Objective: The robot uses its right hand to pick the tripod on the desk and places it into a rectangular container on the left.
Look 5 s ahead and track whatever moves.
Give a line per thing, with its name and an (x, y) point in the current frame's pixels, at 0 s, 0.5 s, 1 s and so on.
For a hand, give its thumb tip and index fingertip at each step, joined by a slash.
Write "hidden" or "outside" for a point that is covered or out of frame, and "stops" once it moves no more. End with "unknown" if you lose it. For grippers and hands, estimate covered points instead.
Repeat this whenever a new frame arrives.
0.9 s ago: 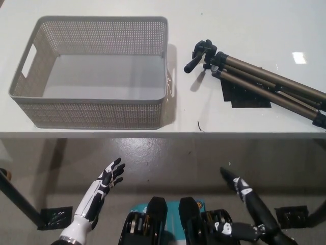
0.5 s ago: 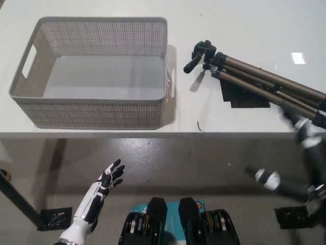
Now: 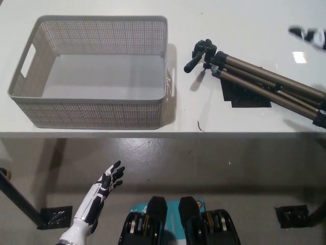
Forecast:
bronze and black tripod: (268, 84) (268, 84) (268, 84) (268, 84) (269, 84) (267, 85) (261, 85) (257, 85) (262, 83) (270, 79) (272, 75)
left robot hand: (122, 182)/(120, 161) (122, 184)/(120, 163) (123, 184)/(121, 163) (125, 186)/(123, 166) (125, 187)/(123, 166) (125, 188)/(122, 168) (124, 188)/(122, 168) (125, 185)/(123, 165) stops
right robot hand: (289, 30)/(325, 0) (260, 5)/(283, 0) (256, 67)/(258, 28) (235, 89)/(229, 50) (243, 97)/(231, 56) (265, 107)/(256, 68) (274, 112)/(268, 75) (269, 109)/(265, 76) (263, 107)/(268, 69) (268, 91)/(279, 62) (271, 76)/(283, 61)

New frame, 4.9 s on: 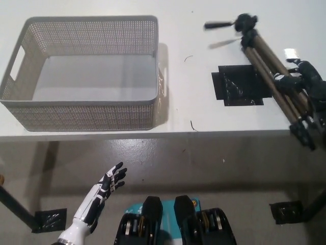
bronze and black tripod: (275, 75) (260, 75) (260, 73) (236, 49) (210, 28) (170, 31) (140, 54) (131, 66) (126, 73) stops
left robot hand: (124, 183)/(122, 163) (127, 188)/(122, 163) (129, 195)/(122, 164) (129, 196)/(122, 166) (129, 198)/(122, 168) (128, 204)/(121, 174) (131, 205)/(125, 176) (137, 211)/(132, 180) (140, 214)/(137, 182) (139, 210)/(137, 182) (136, 201)/(136, 180)
right robot hand: (275, 77)/(287, 60) (256, 71)/(265, 65) (258, 68)/(267, 66) (233, 36)/(235, 32) (206, 9)/(203, 4) (169, 29)/(164, 14) (143, 54)/(144, 38) outside outside outside outside

